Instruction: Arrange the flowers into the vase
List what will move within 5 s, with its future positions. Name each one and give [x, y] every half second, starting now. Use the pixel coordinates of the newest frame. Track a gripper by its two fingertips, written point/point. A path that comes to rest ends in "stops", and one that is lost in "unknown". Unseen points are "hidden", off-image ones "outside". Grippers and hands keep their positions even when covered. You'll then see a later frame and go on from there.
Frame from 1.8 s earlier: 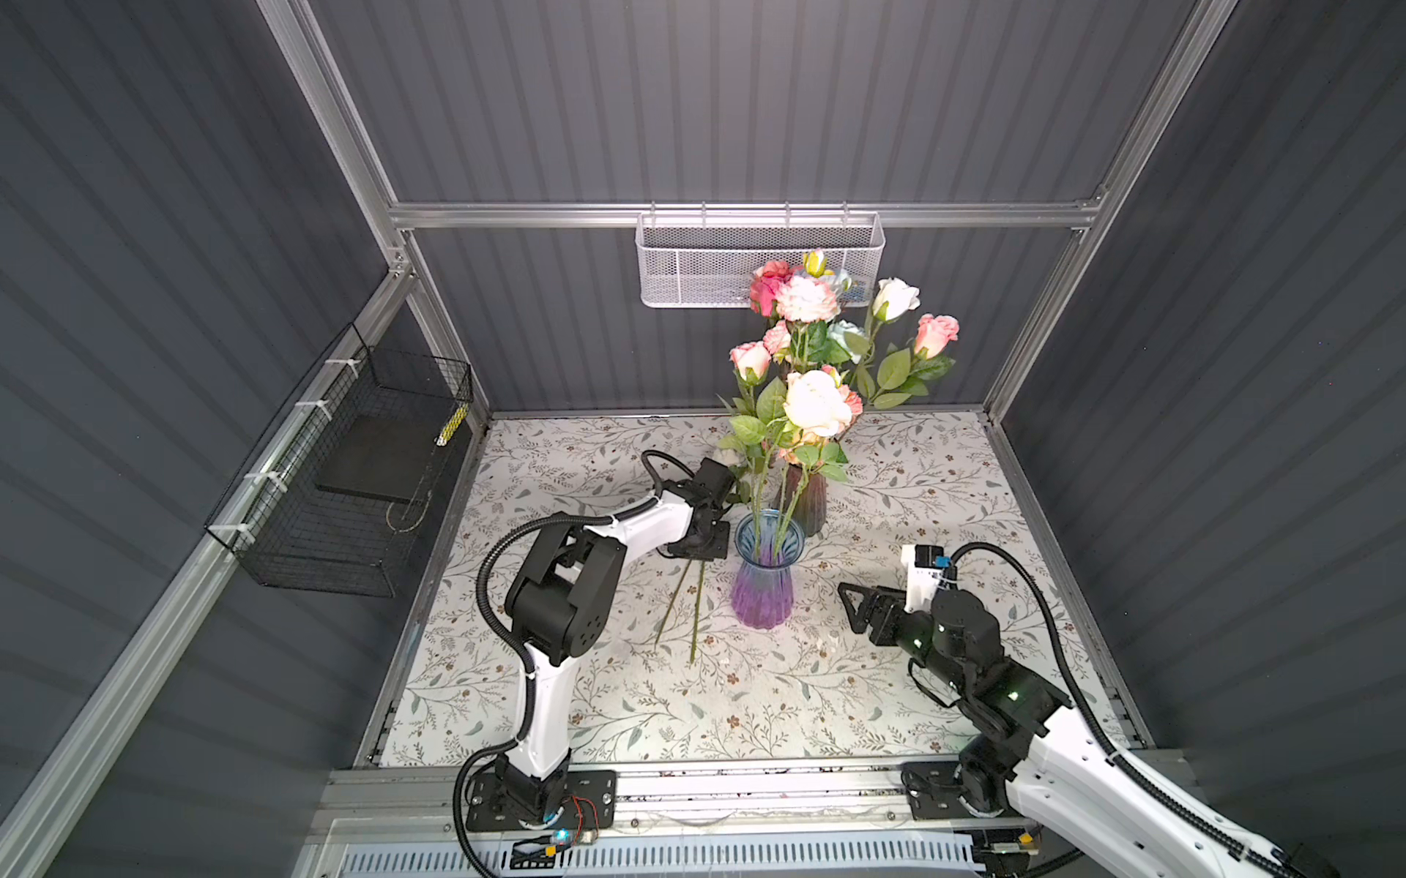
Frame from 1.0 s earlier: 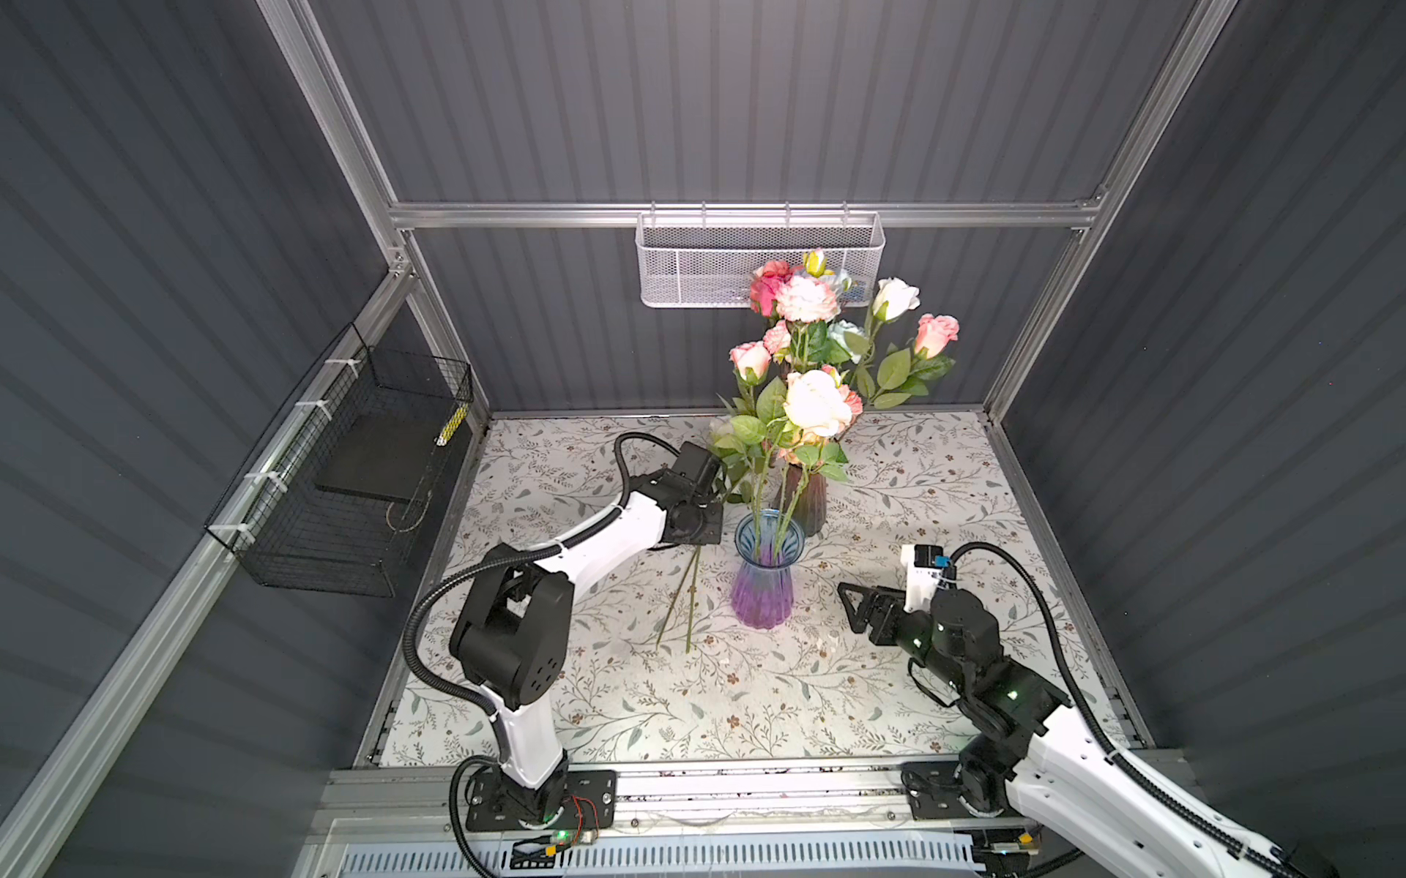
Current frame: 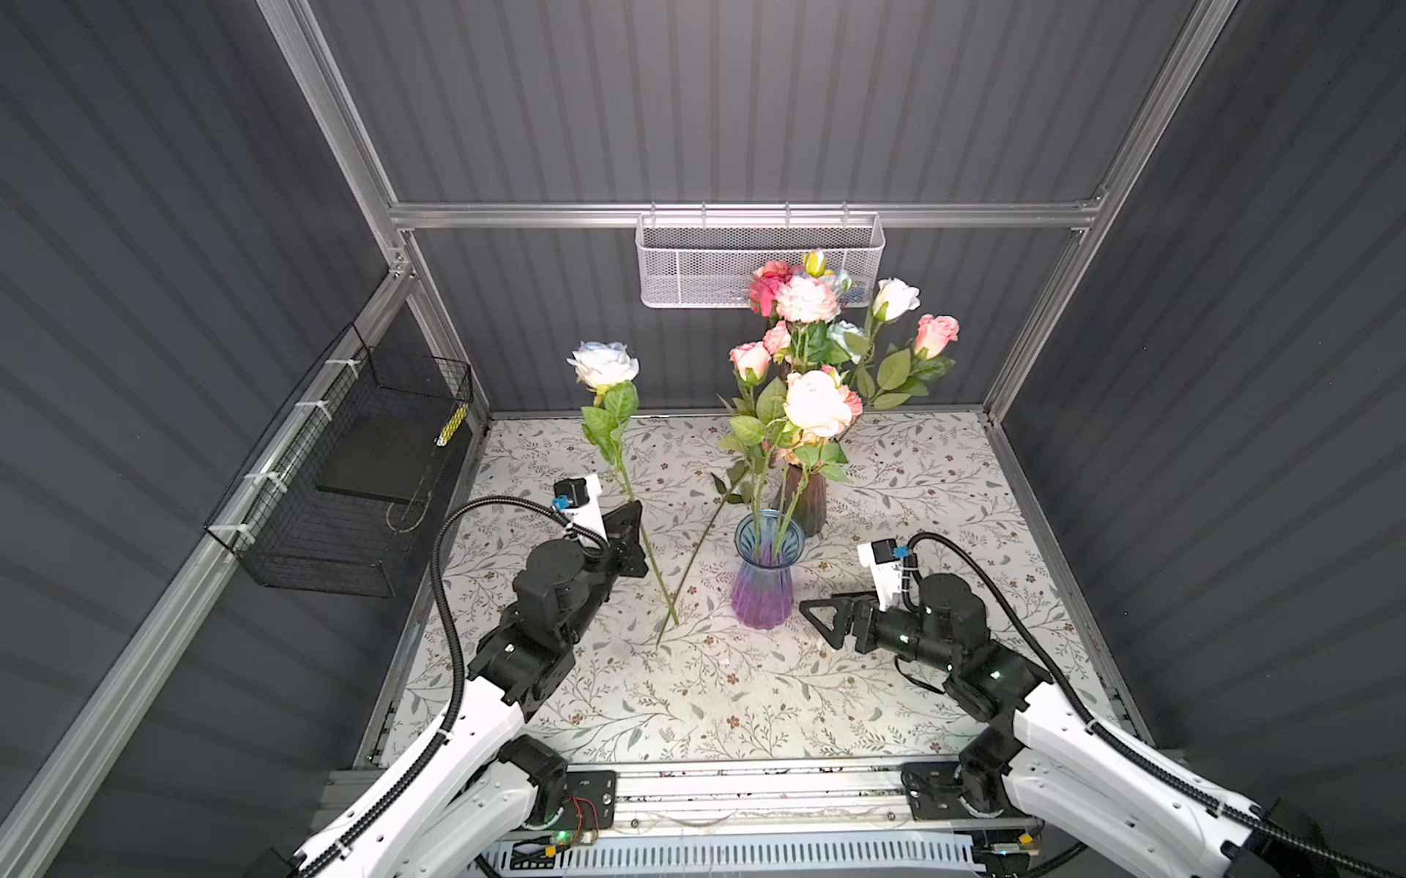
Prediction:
pale blue-white rose: [624, 476] [635, 438] [657, 397] [703, 405] [744, 416] [766, 432] [760, 475] [754, 508] [741, 517] [722, 516] [718, 516]
robot's left gripper: [637, 504]/[640, 504] [656, 468]/[658, 468] [690, 441]/[692, 441] [735, 431]/[738, 432] [751, 458]/[753, 459] [763, 471]/[766, 473] [759, 483]/[771, 491] [739, 495]/[766, 512] [704, 517]/[742, 540] [674, 528]/[717, 551] [642, 532]/[700, 553]
robot's right gripper: [801, 606]/[830, 599] [807, 598]/[837, 593] [811, 595]/[843, 591] [816, 593]/[848, 587] [817, 595]/[850, 589] [816, 595]/[850, 590] [815, 595]/[849, 590] [815, 594]/[849, 590] [814, 593]/[848, 589] [814, 593]/[848, 589] [821, 582]/[858, 580]

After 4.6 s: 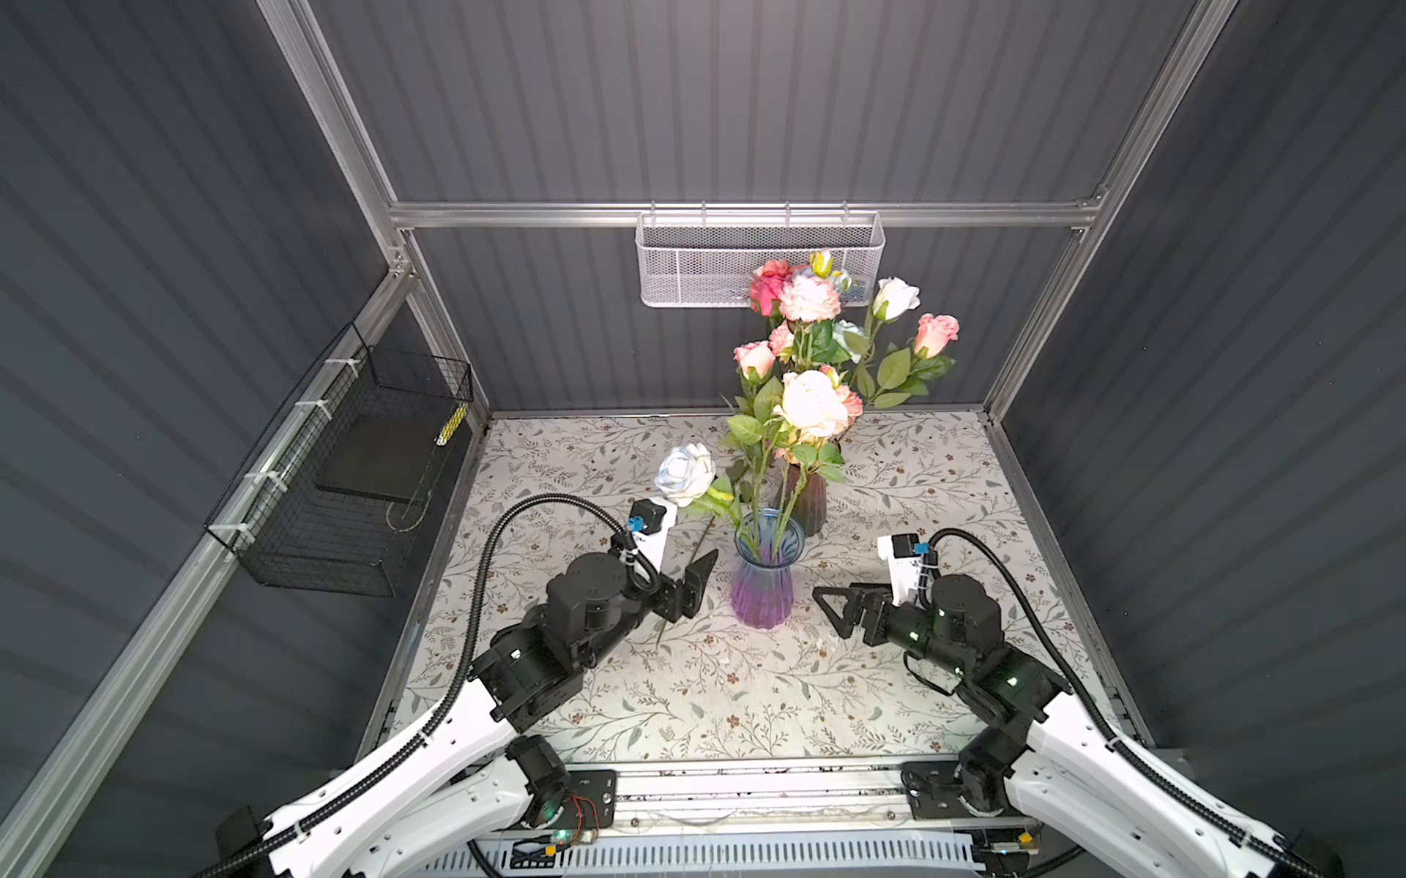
bright pink long-stemmed rose: [705, 544] [705, 544] [705, 544] [705, 544] [703, 545] [675, 536] [592, 484] [644, 437] [691, 428] [716, 429] [737, 431]
robot's left gripper: [668, 529]/[716, 554] [627, 546]/[674, 554] [633, 554]/[666, 552] [693, 529]/[717, 533] [700, 539]/[707, 540] [683, 548]/[685, 549] [602, 523]/[605, 523] [632, 496]/[634, 498] [683, 503]/[684, 505] [722, 506]/[723, 508] [730, 509]/[731, 511]
robot's right gripper: [815, 592]/[849, 588] [823, 580]/[861, 578] [823, 582]/[864, 578] [827, 586]/[868, 582] [828, 587]/[869, 584] [828, 590]/[869, 586] [830, 557]/[864, 552] [822, 524]/[844, 504] [741, 498]/[764, 465] [692, 487]/[711, 459] [708, 468]/[711, 462]

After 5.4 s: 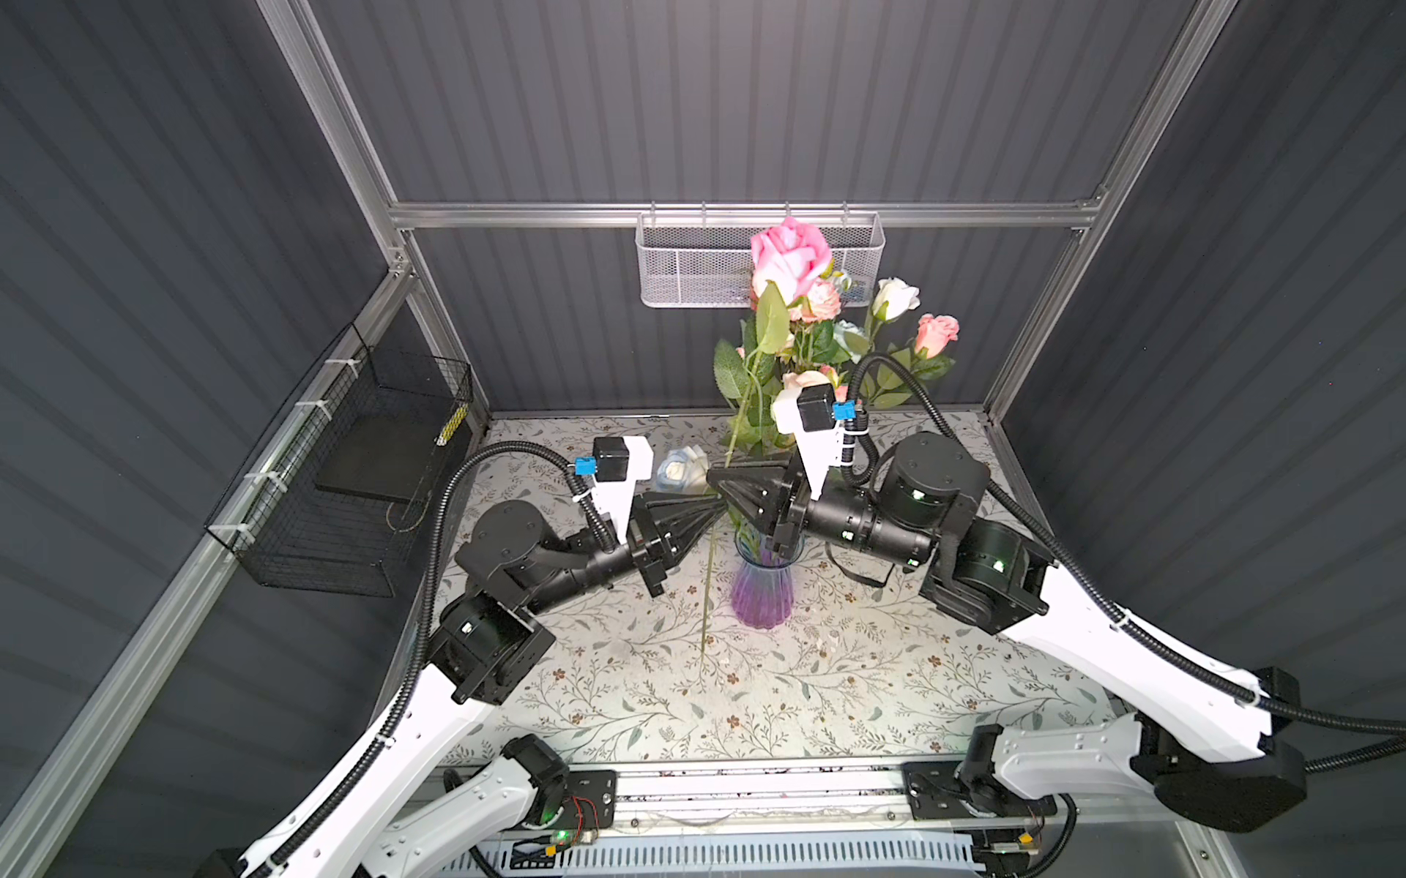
bright pink long-stemmed rose: [753, 432] [751, 428] [810, 373] [790, 391] [753, 462] [735, 501] stops
robot's left gripper: [725, 501]/[726, 504] [700, 489]/[727, 528] [573, 517]/[621, 554] [573, 525]/[624, 554] [574, 534]/[625, 562] [588, 531]/[639, 557] [589, 524]/[647, 536] [571, 535]/[637, 530] [567, 577]/[624, 577] [539, 549]/[595, 541] [535, 552]/[587, 544]
robot's right gripper: [707, 476]/[711, 471] [711, 471]/[712, 469] [766, 424]/[769, 421] [776, 403]/[779, 401] [755, 463]/[771, 453] [766, 504]/[795, 485] [821, 531]/[852, 509] [879, 553]/[943, 539] [896, 538]/[963, 537] [903, 539]/[965, 535] [908, 538]/[965, 540]

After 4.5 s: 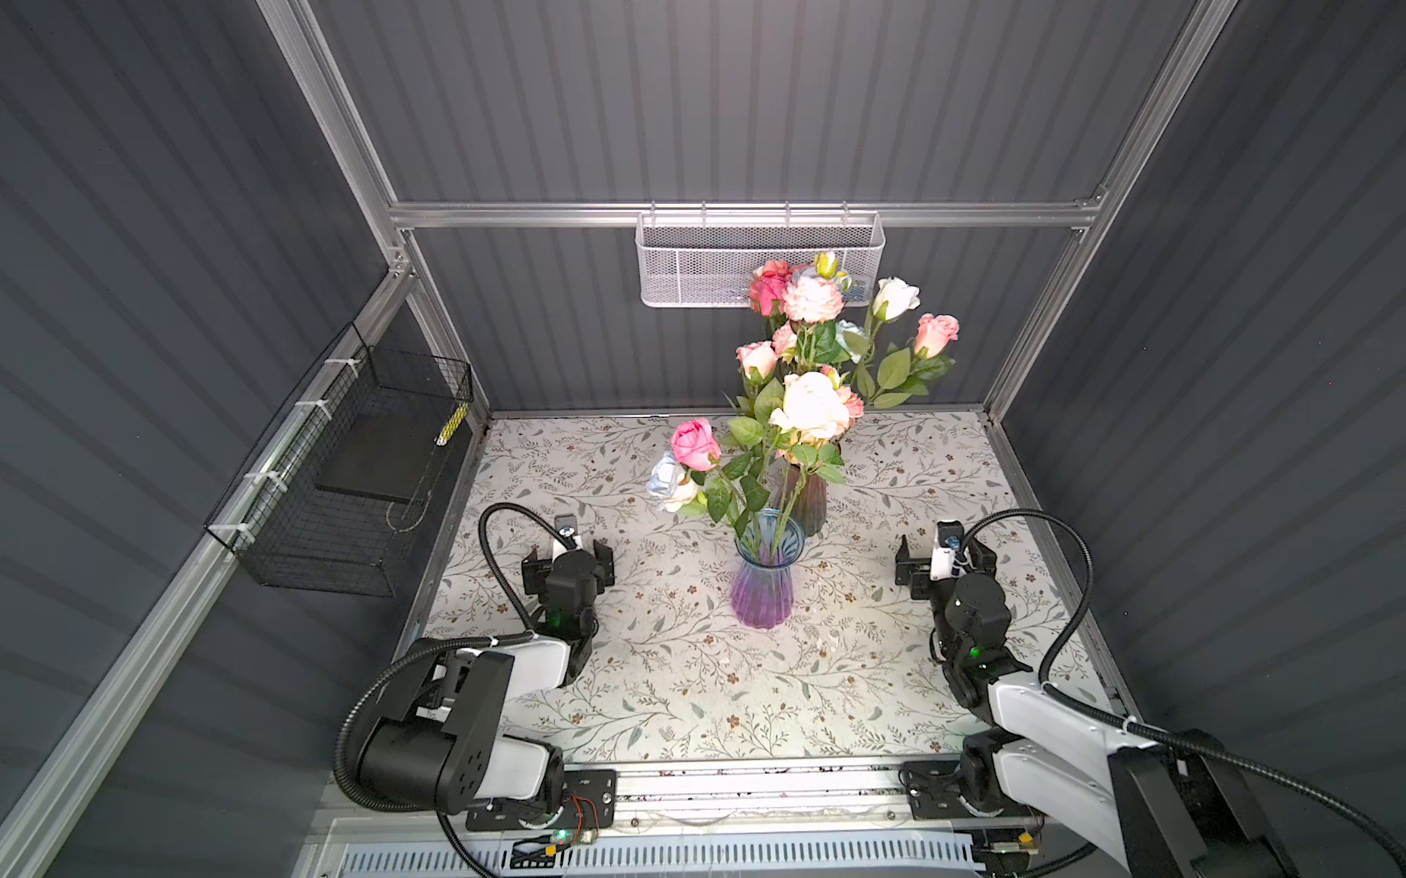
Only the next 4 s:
robot's right gripper: [904, 538]/[965, 535] [911, 532]/[968, 535] [924, 512]/[978, 521] stops

